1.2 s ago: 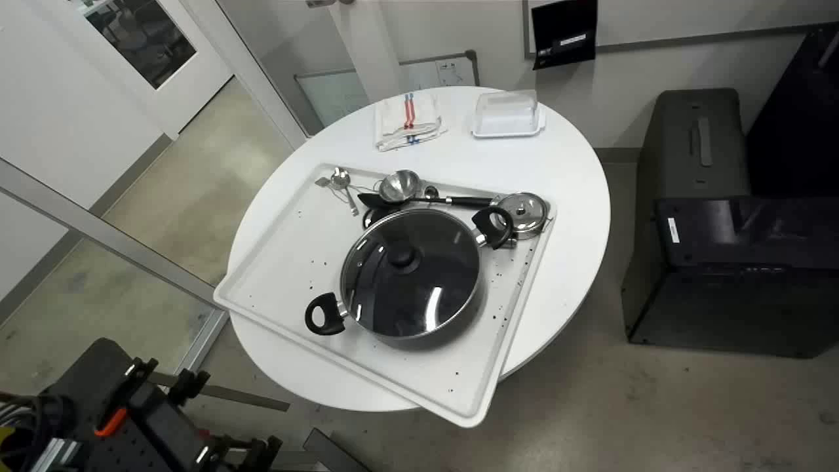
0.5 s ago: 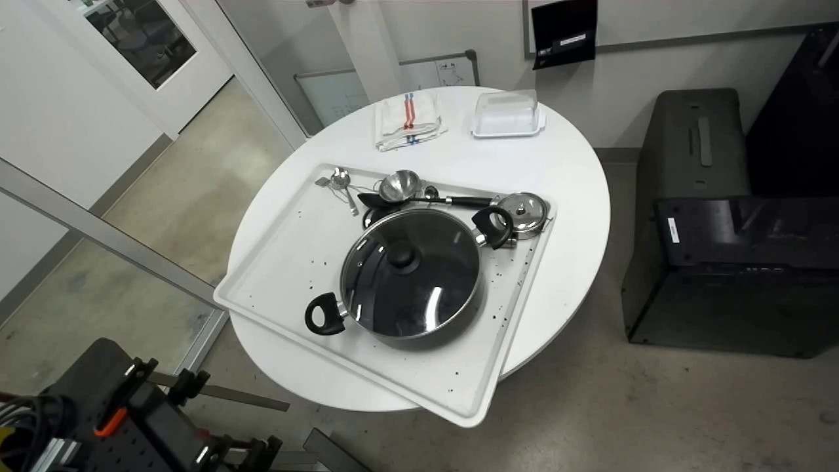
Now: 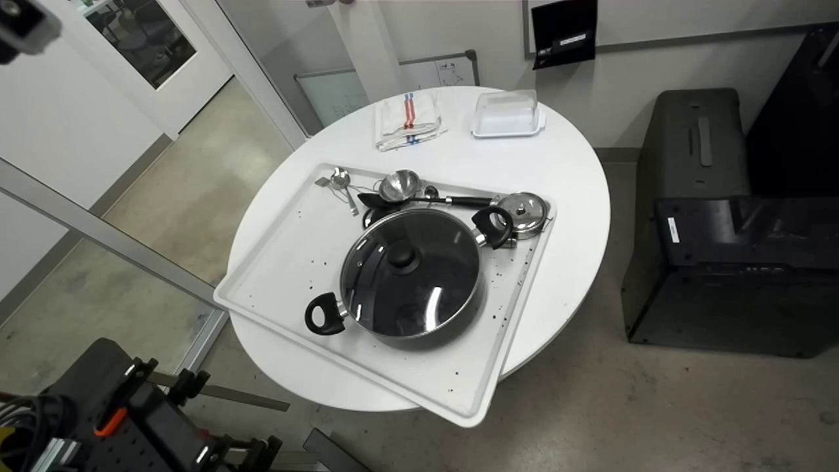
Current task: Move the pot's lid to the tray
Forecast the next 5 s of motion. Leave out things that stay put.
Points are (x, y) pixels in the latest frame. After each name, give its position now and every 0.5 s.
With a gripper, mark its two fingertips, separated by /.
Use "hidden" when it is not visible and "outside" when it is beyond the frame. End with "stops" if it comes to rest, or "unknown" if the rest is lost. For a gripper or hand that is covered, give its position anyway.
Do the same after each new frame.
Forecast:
gripper: (42, 33)/(18, 51) (206, 87)/(153, 93) (317, 149)/(258, 146) (368, 194)/(312, 189) (401, 227)/(348, 222) (419, 246)/(367, 241) (421, 254)/(372, 249) (426, 264)/(378, 259) (423, 269)/(388, 266) stops

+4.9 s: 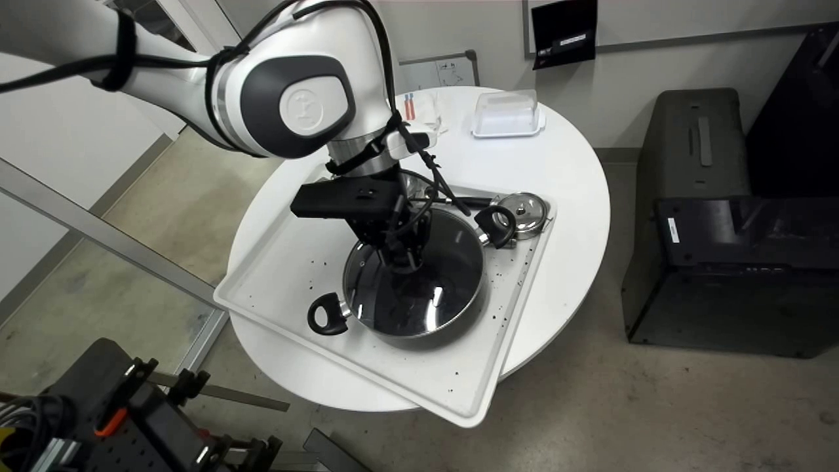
glass pot lid with black knob: (413, 271) (404, 264) (385, 258) (348, 255) (310, 251) (293, 250) (303, 260) (313, 267) (321, 272) stops
gripper: (417, 269)/(393, 267) (411, 258)/(385, 257) (391, 247)/(365, 250) (355, 243)/(332, 253) (310, 237)/(291, 251) (290, 234)/(272, 248) (302, 245)/(284, 258) (312, 252)/(296, 265) (324, 261)/(307, 273) (329, 259)/(304, 276) (327, 258)/(292, 282)

